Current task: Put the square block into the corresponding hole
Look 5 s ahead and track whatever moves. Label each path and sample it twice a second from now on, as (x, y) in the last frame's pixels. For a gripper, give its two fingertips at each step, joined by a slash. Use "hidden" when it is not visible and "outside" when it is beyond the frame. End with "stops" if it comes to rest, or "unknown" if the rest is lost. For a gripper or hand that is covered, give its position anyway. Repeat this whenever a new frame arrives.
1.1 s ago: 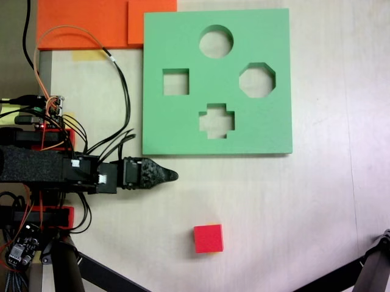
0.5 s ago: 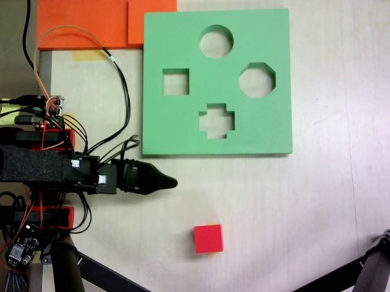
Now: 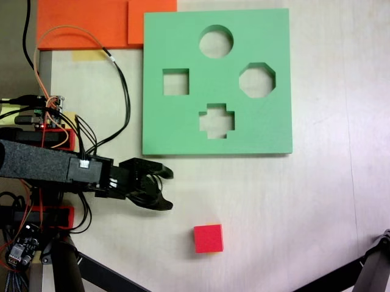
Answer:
red square block: (208, 238) (208, 238) (208, 238) (208, 238) (208, 237) (208, 230) (196, 193) (183, 118) (175, 80) stops
gripper: (174, 206)/(173, 185) (192, 228)/(195, 202) (206, 253)/(205, 213) (207, 263)/(204, 223) (207, 268)/(205, 229) (208, 249)/(207, 226) (192, 237)/(194, 214) (181, 120)/(179, 98) (176, 93)/(175, 71) (176, 94)/(176, 73) (178, 96)/(178, 75)

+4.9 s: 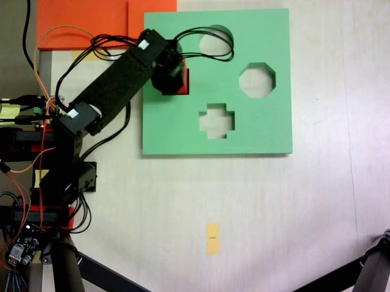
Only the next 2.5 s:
gripper: (177, 96)/(177, 76) (186, 99)/(179, 62) (208, 98)/(178, 103) (200, 173)/(172, 176) (181, 173)/(162, 176) (176, 174)/(161, 176)

